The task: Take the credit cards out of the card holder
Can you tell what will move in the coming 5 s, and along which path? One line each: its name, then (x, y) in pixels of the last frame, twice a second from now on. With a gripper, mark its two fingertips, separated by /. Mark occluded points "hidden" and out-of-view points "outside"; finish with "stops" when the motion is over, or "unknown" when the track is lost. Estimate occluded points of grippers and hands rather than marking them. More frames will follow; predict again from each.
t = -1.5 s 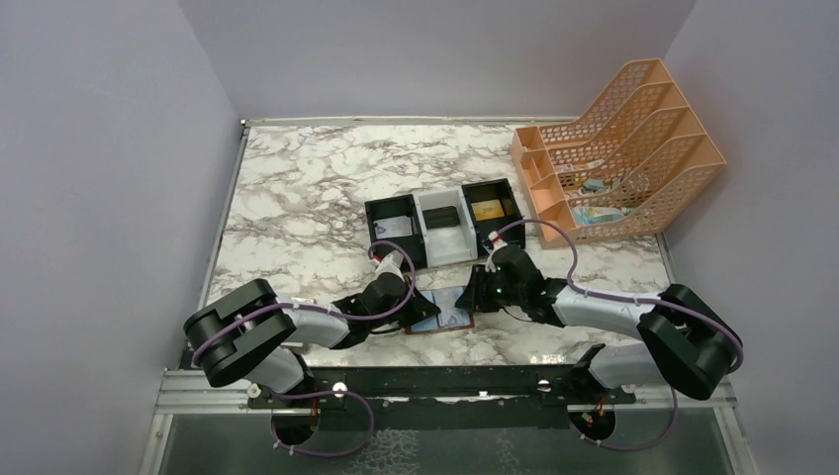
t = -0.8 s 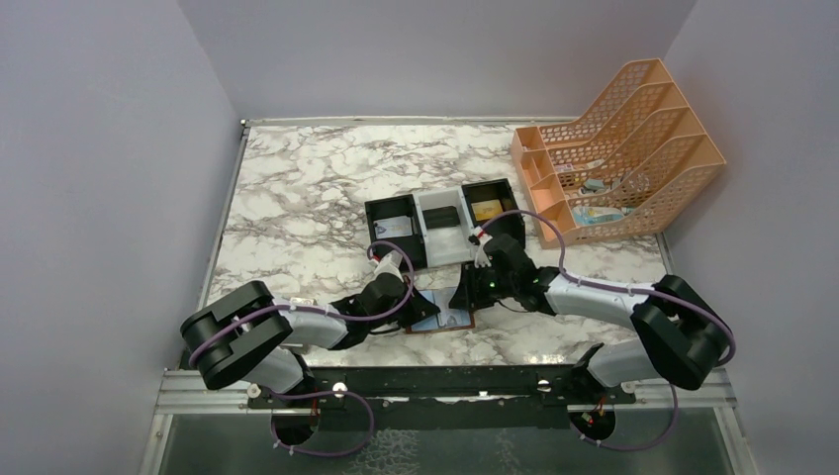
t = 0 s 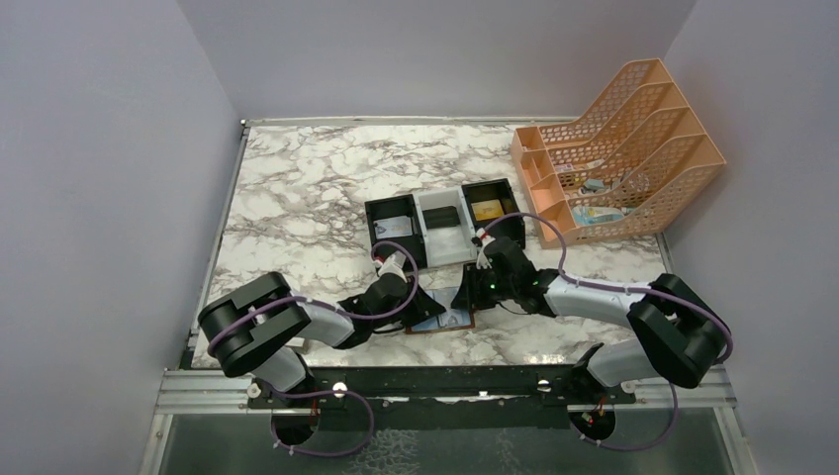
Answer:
silver credit card: (450, 308) (448, 308) (447, 307) (443, 307) (431, 308) (423, 295) (422, 291) (426, 293) (431, 293) (438, 295) (443, 293)
robot's left gripper: (441, 309)/(445, 308) (436, 308)/(436, 308) (437, 308)/(437, 308) (444, 306)/(445, 305) (434, 309)/(434, 309) (426, 300)/(426, 300) (417, 292)/(417, 292) (424, 294)/(424, 294) (429, 294)/(429, 294) (435, 294)/(435, 294) (441, 291)/(441, 291)
robot's right gripper: (454, 303)/(461, 302) (455, 301)/(463, 300) (444, 303)/(450, 300) (448, 306)/(454, 305) (448, 304)/(457, 302) (453, 288)/(465, 286) (455, 290)/(467, 289) (447, 297)/(450, 296) (448, 293)/(449, 292) stops

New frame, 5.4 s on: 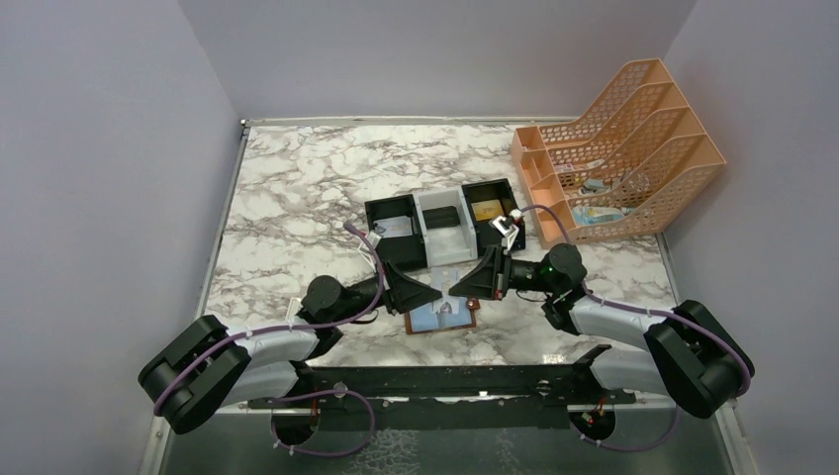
silver credit card: (446, 293) (445, 293) (444, 292) (446, 289) (449, 287) (451, 280) (453, 273) (447, 254) (411, 237) (392, 229) hidden
robot's left gripper: (442, 291)/(442, 291) (442, 291)/(442, 291) (439, 291)/(439, 291) (435, 290)/(436, 294) (424, 294)/(436, 299) (400, 275)/(429, 277) (356, 268)/(395, 271) (299, 251)/(339, 243) (288, 254)/(327, 242) (284, 252)/(324, 240) (280, 252)/(320, 239)
robot's right gripper: (450, 290)/(449, 289) (444, 289)/(444, 288) (445, 290)/(444, 290) (446, 289)/(446, 289) (450, 286)/(451, 285) (457, 279)/(458, 278) (456, 272)/(457, 272) (450, 256)/(451, 255) (413, 240)/(414, 239) (399, 230)/(400, 228) (391, 221)/(392, 219)

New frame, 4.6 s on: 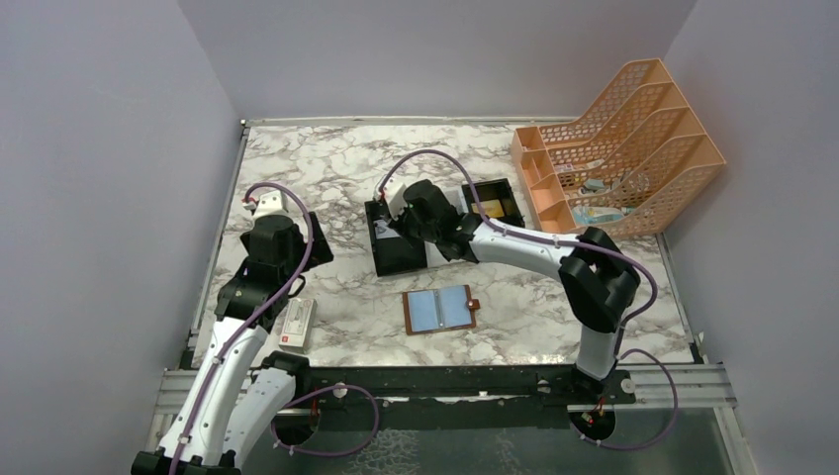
robot's right gripper: (397, 228)/(398, 227) (391, 220)/(392, 219) (390, 228)/(392, 224) (392, 236)/(396, 224) (390, 233)/(393, 229) (392, 248)/(393, 247) (395, 243)/(396, 243) (393, 237)/(394, 236) (393, 236)/(394, 235) (390, 232)/(392, 230) (408, 251)/(426, 241)

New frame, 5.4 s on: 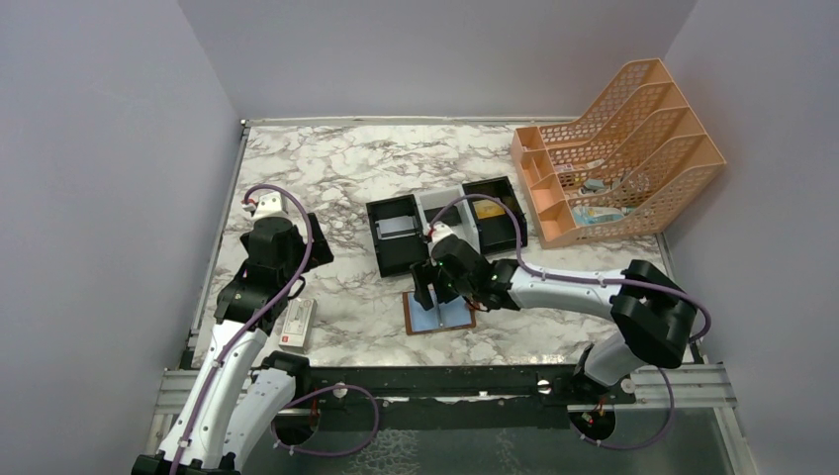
robot's left gripper: (284, 252)/(324, 240) (284, 252)/(324, 240) (284, 252)/(324, 240) (284, 252)/(324, 240) (284, 252)/(324, 240) (284, 252)/(324, 240) (288, 252)/(328, 241) (352, 261)/(378, 258) (407, 301)/(430, 303) (410, 310)/(434, 308) (412, 315)/(432, 313)
robot's right gripper: (416, 296)/(440, 283) (406, 308)/(431, 294) (416, 303)/(433, 295) (422, 302)/(432, 298) (413, 308)/(436, 296) (415, 313)/(437, 300) (423, 307)/(434, 301) (409, 300)/(431, 289) (453, 299)/(467, 295) (453, 302)/(466, 299) (456, 308)/(467, 306)

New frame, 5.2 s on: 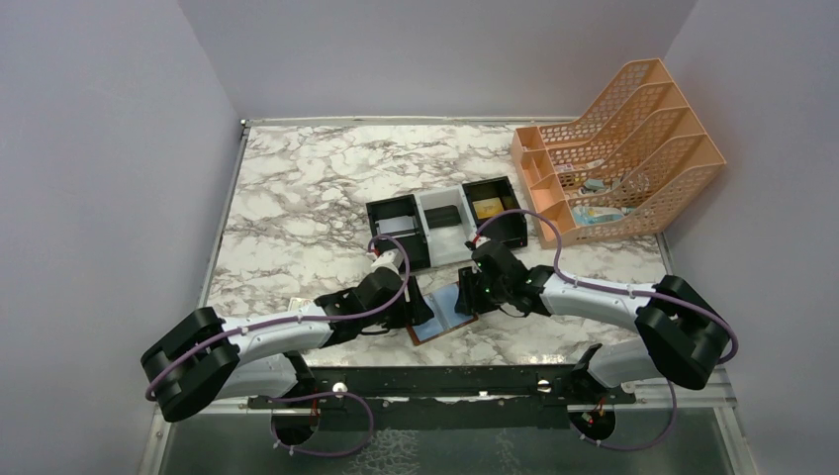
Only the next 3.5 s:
robot's left gripper: (412, 316)/(432, 313) (406, 320)/(427, 318) (420, 318)/(424, 318) (421, 318)/(421, 318) (410, 302)/(429, 306) (373, 242)/(412, 246) (282, 194)/(327, 182) (266, 185)/(313, 171)
robot's right gripper: (456, 308)/(468, 306) (458, 310)/(468, 308) (448, 316)/(454, 316) (447, 314)/(458, 312) (456, 286)/(485, 283) (494, 215)/(528, 215) (493, 148)/(537, 143) (504, 139)/(551, 130)

